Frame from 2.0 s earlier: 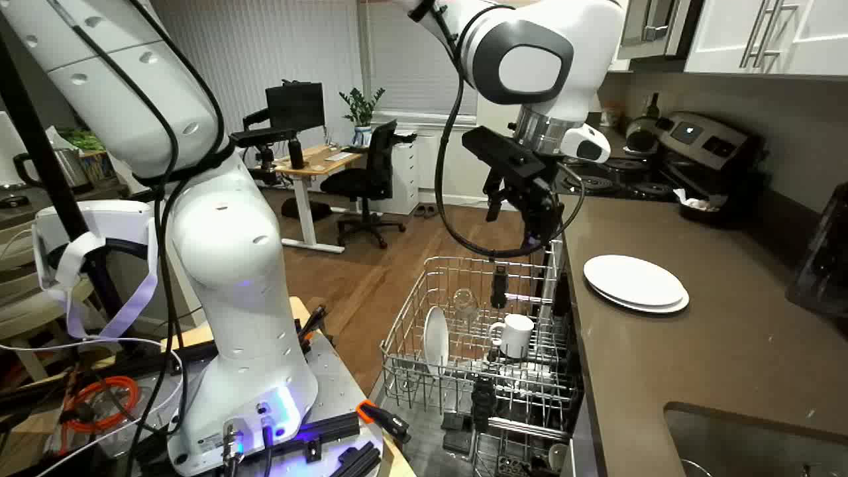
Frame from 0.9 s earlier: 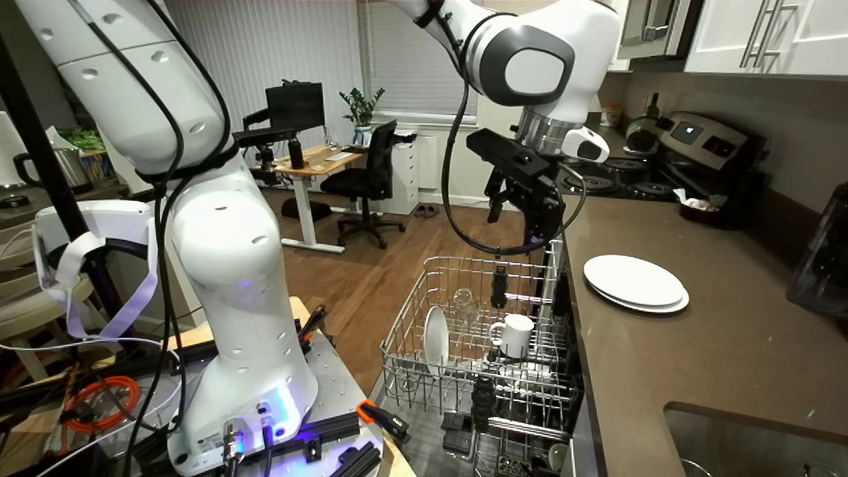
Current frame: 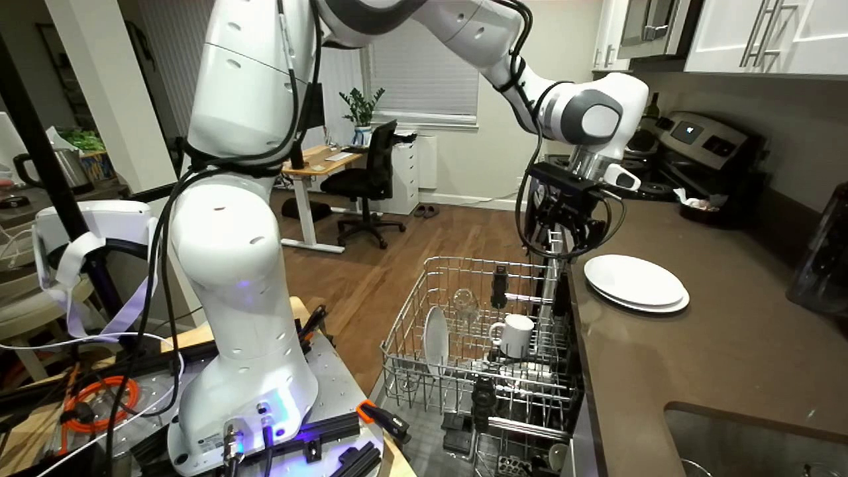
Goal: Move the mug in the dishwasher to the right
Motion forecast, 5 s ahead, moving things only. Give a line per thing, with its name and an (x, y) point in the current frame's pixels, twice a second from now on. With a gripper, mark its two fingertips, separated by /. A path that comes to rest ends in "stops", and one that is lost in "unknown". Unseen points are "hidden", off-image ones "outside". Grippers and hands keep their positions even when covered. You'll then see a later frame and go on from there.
gripper: (569, 264)/(540, 245) (551, 250)/(523, 233) (534, 252)/(510, 235) (501, 269)/(487, 254) (492, 307)/(487, 294) (493, 316)/(490, 303) (494, 319)/(491, 308) (497, 329)/(497, 320) (501, 332)/(502, 325) stops

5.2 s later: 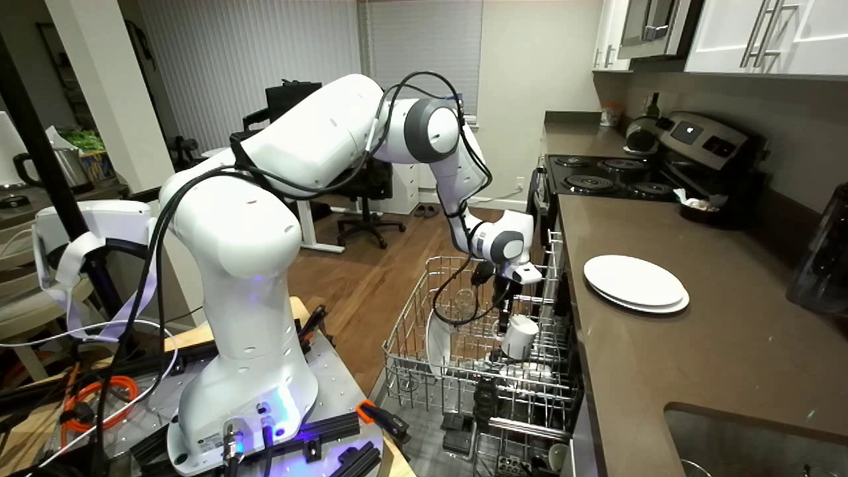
white mug: (518, 338) (510, 324) (502, 311) (502, 317) (512, 330) (529, 341) (536, 348) (532, 353) (529, 358) (530, 364) (530, 369)
gripper: (503, 332)/(503, 330) (497, 319)/(497, 317) (486, 306)/(486, 305) (482, 311)/(483, 309) (492, 327)/(493, 325) (508, 339)/(509, 336) (519, 348)/(520, 344) (509, 351)/(511, 347) (509, 355)/(510, 351) (510, 361)/(511, 357) (511, 364)/(512, 361)

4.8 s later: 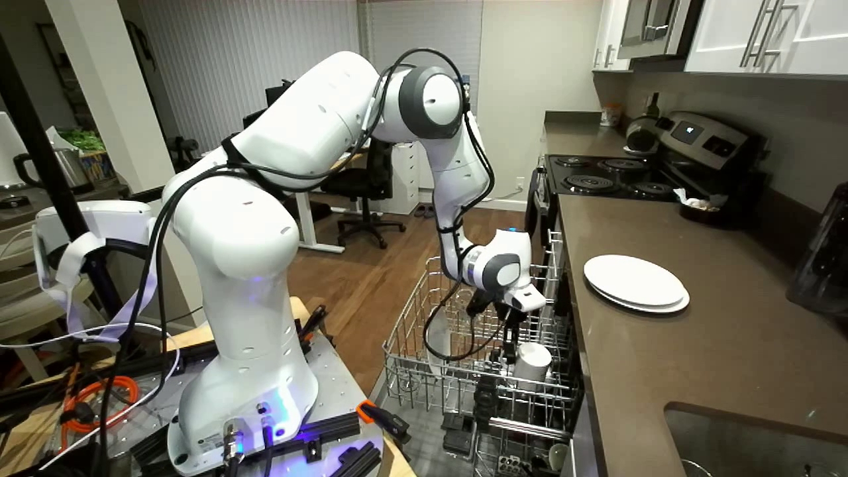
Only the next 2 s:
gripper: (511, 363)/(512, 360) (510, 365)/(511, 359) (504, 353)/(505, 344) (496, 328)/(496, 321) (484, 313)/(485, 301)

